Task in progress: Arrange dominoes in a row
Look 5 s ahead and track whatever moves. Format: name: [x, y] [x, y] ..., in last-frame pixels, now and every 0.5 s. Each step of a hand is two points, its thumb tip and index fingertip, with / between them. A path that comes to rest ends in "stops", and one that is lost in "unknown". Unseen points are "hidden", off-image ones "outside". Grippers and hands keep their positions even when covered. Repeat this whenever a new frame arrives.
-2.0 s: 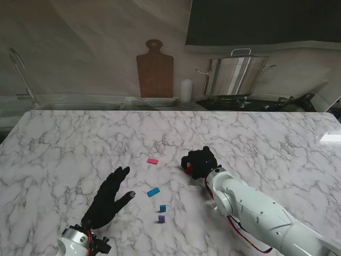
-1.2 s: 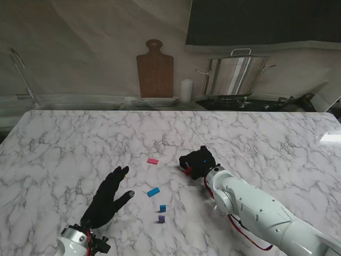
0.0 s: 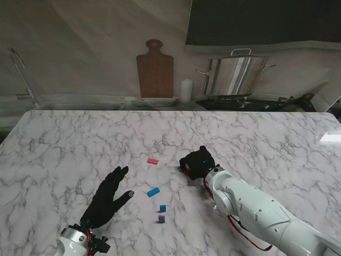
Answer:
red domino: [188, 171] [186, 169] [180, 169] [176, 173] [172, 178] [166, 187] [164, 194] [164, 198] stops
right hand: [189, 174]/[183, 169] [186, 171]/[182, 167] [180, 171]/[176, 167] [176, 176]/[174, 171] [171, 181]/[171, 175] [164, 191]/[165, 184] [162, 197]/[163, 190] [163, 201]/[163, 194] [163, 199]/[163, 192] stops

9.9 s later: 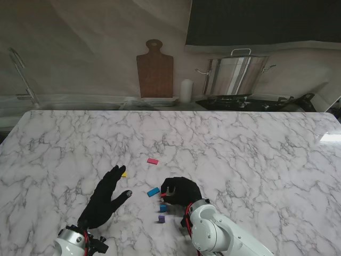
left hand: [130, 193]/[124, 166] [130, 193]/[124, 166] [130, 193]/[124, 166] [130, 193]/[124, 166] [130, 193]/[124, 166] [130, 193]/[124, 166] [130, 193]/[124, 166] [130, 193]/[124, 166] [130, 194]/[124, 167] [134, 197]/[128, 170] [141, 195]/[137, 169]
right hand: [162, 199]/[163, 193] [162, 199]/[164, 193] [161, 199]/[163, 193] [161, 199]/[162, 193] [160, 199]/[162, 193] [159, 199]/[163, 192] [159, 198]/[163, 190] [160, 191]/[164, 182] [164, 186]/[165, 168] [174, 186]/[174, 164] [178, 185]/[179, 162]

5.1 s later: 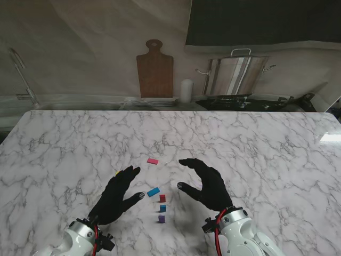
left hand: [143, 195]/[139, 169] [149, 194]/[149, 169] [148, 199]/[153, 177] [150, 199]/[156, 182] [149, 198]/[156, 185] [147, 195]/[155, 186] [151, 196]/[157, 187] [151, 198]/[156, 190] stops
right hand: [178, 185]/[180, 161] [183, 182]/[184, 158] [186, 179]/[188, 156] stops

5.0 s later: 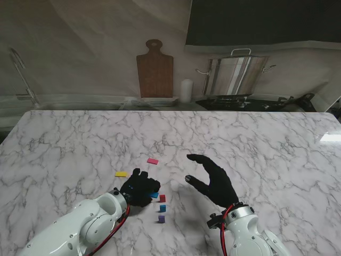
left hand: [151, 200]/[158, 190] [149, 200]/[158, 190] [147, 199]/[155, 189] [146, 198]/[154, 190] [145, 198]/[153, 190] [145, 198]/[152, 190] [145, 199]/[152, 191] [145, 199]/[152, 191] [147, 198]/[152, 190] [149, 199]/[152, 187] [147, 199]/[151, 190]

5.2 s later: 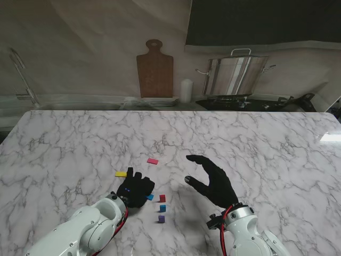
light blue domino: [148, 196] [148, 196] [148, 196] [147, 196] [145, 198] [144, 197] [143, 197] [143, 197] [144, 198] [144, 194] [145, 190]
left hand: [146, 199]/[150, 191] [146, 199]/[152, 190] [146, 200]/[155, 189] [147, 201]/[156, 190] [145, 201]/[155, 189] [145, 201]/[153, 192] [146, 203]/[152, 191] [147, 202]/[150, 194] [146, 202]/[149, 195] [146, 197]/[149, 191] [146, 192]/[148, 187]

